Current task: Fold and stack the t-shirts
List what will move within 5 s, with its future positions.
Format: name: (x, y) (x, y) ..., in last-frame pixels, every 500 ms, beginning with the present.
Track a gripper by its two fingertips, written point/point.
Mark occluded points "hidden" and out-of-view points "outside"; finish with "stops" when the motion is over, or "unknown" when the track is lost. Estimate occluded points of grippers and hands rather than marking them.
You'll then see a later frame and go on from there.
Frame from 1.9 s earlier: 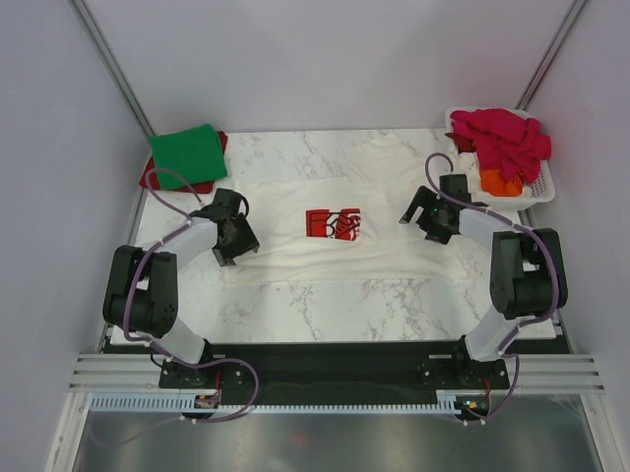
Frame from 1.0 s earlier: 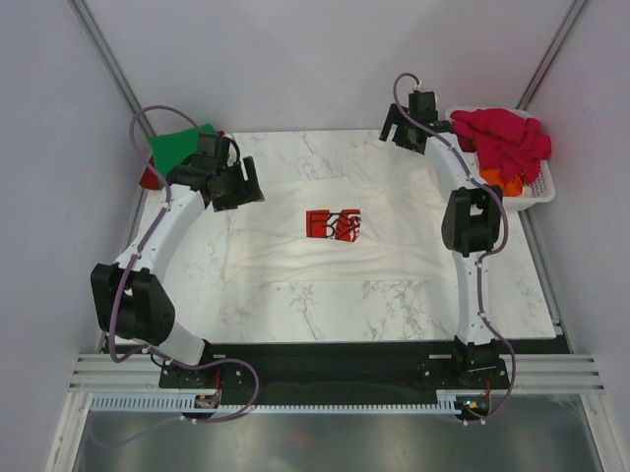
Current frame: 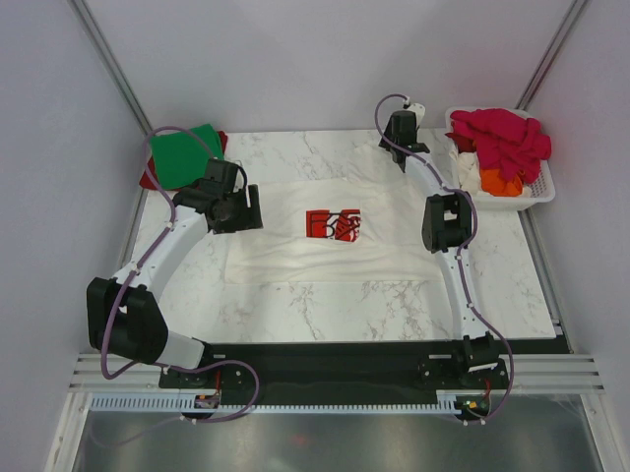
white t-shirt with red print: (349, 222) (349, 222) (349, 222) (349, 222) (350, 221) (350, 220) (349, 228) (347, 236) (345, 243) stops
robot's left gripper: (235, 229)/(261, 225) (238, 224)/(263, 220) (232, 185)/(251, 181) (233, 182)/(247, 178) (244, 180)/(244, 180) (243, 180)/(243, 180) (237, 183)/(237, 183) (232, 205)/(232, 205) (227, 211)/(227, 211) (221, 232)/(225, 231) (199, 238)/(229, 231)
robot's right gripper: (386, 139)/(398, 143) (398, 147)/(398, 147) (399, 143)/(399, 143) (399, 145)/(399, 145) (401, 145)/(401, 145) (399, 125)/(399, 125) (408, 136)/(408, 136) (426, 167)/(426, 167) (438, 195)/(438, 195) (447, 230)/(454, 234) (437, 238)/(466, 255)

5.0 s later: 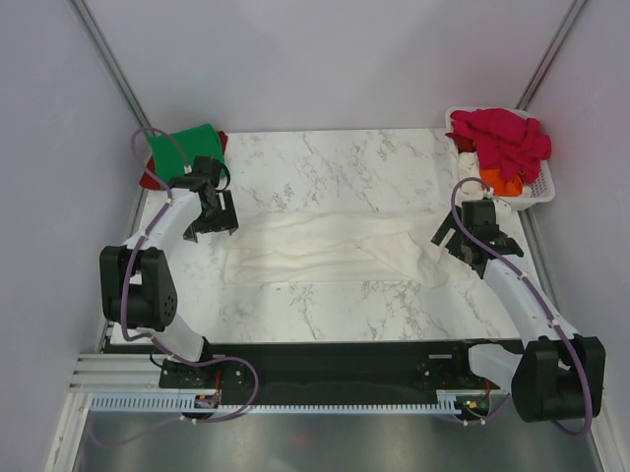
white t-shirt with red print: (345, 248) (341, 248) (330, 231) (313, 251) (313, 251) (312, 249) (309, 227) stops
robot's left gripper: (198, 240)/(229, 233) (234, 251)/(263, 249) (262, 292)/(291, 290) (318, 326)/(352, 326) (290, 271)/(327, 272) (217, 268)/(255, 265) (215, 272)/(252, 269) (230, 267)/(265, 264) (239, 267)/(273, 263) (239, 275)/(272, 270) (241, 277)/(274, 272)
robot's right gripper: (439, 239)/(468, 256) (414, 257)/(440, 273) (368, 168)/(391, 181) (321, 151)/(340, 160) (315, 145)/(337, 151) (284, 196)/(302, 200) (296, 162)/(313, 168) (292, 171)/(312, 171) (348, 268)/(371, 272) (334, 299)/(352, 303) (337, 308)/(341, 308)

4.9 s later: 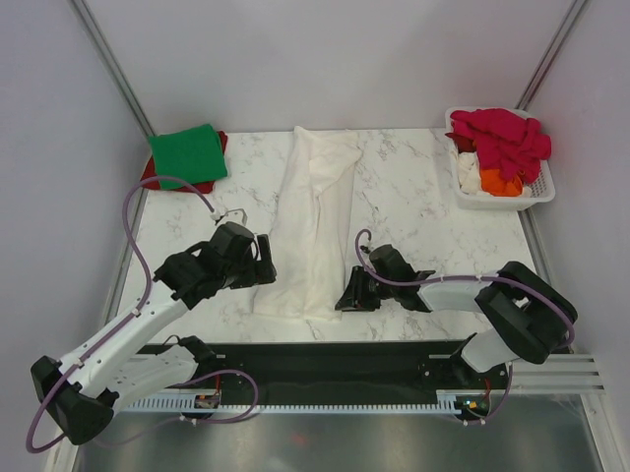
white t-shirt with red print: (309, 227) (318, 231) (320, 232) (320, 232) (321, 232) (326, 231) (326, 207) (325, 201) stops
robot's left gripper: (241, 276)/(274, 271) (240, 292)/(272, 287) (252, 314)/(279, 307) (264, 320)/(286, 313) (280, 319)/(280, 319) (286, 306)/(286, 306) (288, 246)/(288, 246) (290, 210)/(290, 210) (289, 201)/(295, 200) (260, 182)/(291, 178) (306, 210)/(333, 210)
robot's right gripper: (336, 307)/(342, 309) (355, 312)/(355, 312) (360, 317)/(380, 319) (352, 316)/(366, 318) (359, 323)/(359, 323) (367, 313)/(367, 313) (361, 244)/(361, 244) (359, 217)/(359, 217) (346, 201)/(362, 205) (361, 180)/(385, 186) (340, 226)/(345, 227)

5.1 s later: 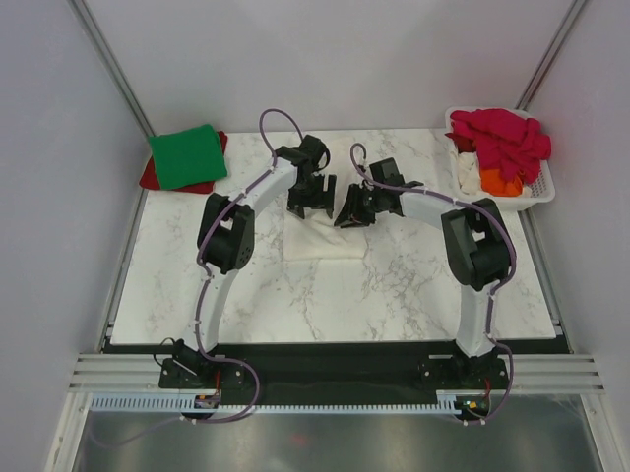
white t-shirt with red print: (325, 199) (326, 194) (326, 194) (327, 196) (330, 199) (331, 200) (332, 201) (332, 201) (336, 211) (341, 228) (341, 236)
robot's left gripper: (305, 216)/(330, 216) (297, 204)/(323, 203) (280, 186)/(311, 185) (295, 254)/(322, 253) (284, 271)/(309, 270) (283, 270)/(308, 266) (293, 269)/(314, 263) (301, 260)/(311, 258) (304, 264)/(304, 264) (303, 264)/(303, 264) (303, 253)/(303, 253)
robot's right gripper: (336, 223)/(342, 225) (344, 203)/(349, 206) (351, 191)/(365, 196) (358, 244)/(358, 244) (365, 255)/(369, 256) (370, 239)/(394, 244) (366, 244)/(387, 250) (365, 246)/(375, 249) (371, 260)/(371, 260) (384, 271)/(384, 271) (381, 241)/(381, 241)

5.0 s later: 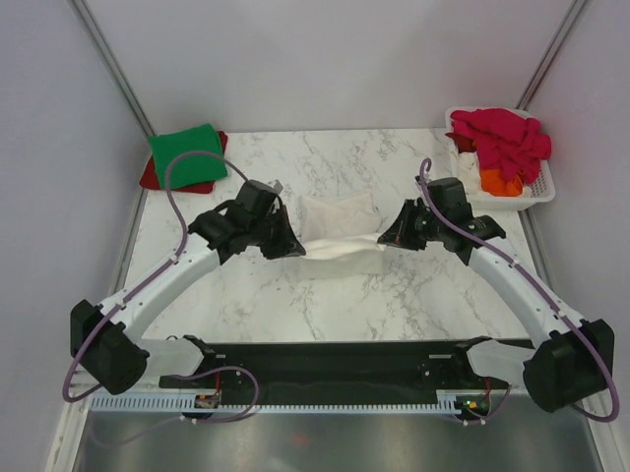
robot's left gripper: (302, 251)/(302, 251) (303, 193)/(328, 182) (283, 193)/(309, 185) (307, 263)/(320, 262) (313, 252)/(325, 251) (307, 259)/(315, 257) (278, 235)/(308, 231) (268, 219)/(293, 212) (290, 267)/(314, 260) (280, 237)/(305, 228) (295, 225)/(315, 217)
robot's right gripper: (381, 240)/(381, 240) (357, 177)/(376, 188) (369, 178)/(393, 186) (365, 249)/(365, 249) (362, 255)/(362, 255) (375, 258)/(375, 258) (402, 210)/(407, 211) (353, 215)/(356, 216) (358, 210)/(360, 211) (357, 193)/(379, 200) (358, 275)/(380, 280)

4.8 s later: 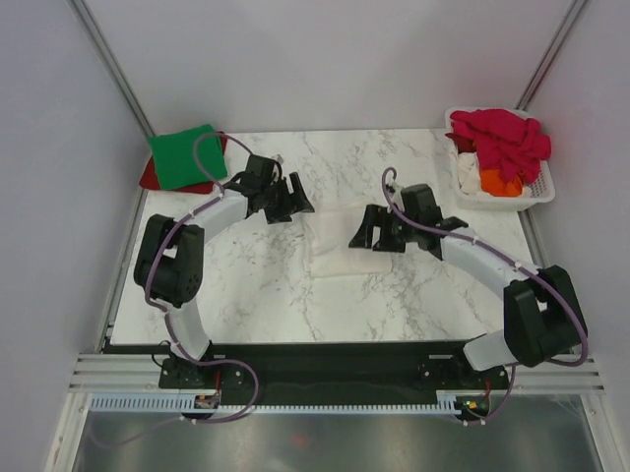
white t-shirt with red print: (348, 241) (347, 238) (341, 234) (289, 191) (254, 172) (202, 147) (199, 148) (195, 149) (195, 153) stops
robot's left gripper: (292, 218)/(314, 210) (303, 222)/(320, 216) (314, 219)/(314, 219) (275, 163)/(275, 163) (243, 140)/(243, 140) (183, 112)/(183, 112) (176, 116)/(176, 116) (161, 122)/(161, 121) (147, 139)/(154, 131) (137, 168)/(152, 155) (128, 173)/(149, 152)
robot's right gripper: (351, 245)/(373, 248) (362, 269)/(384, 270) (364, 291)/(384, 293) (363, 290)/(381, 292) (361, 290)/(379, 293) (356, 286)/(374, 289) stops

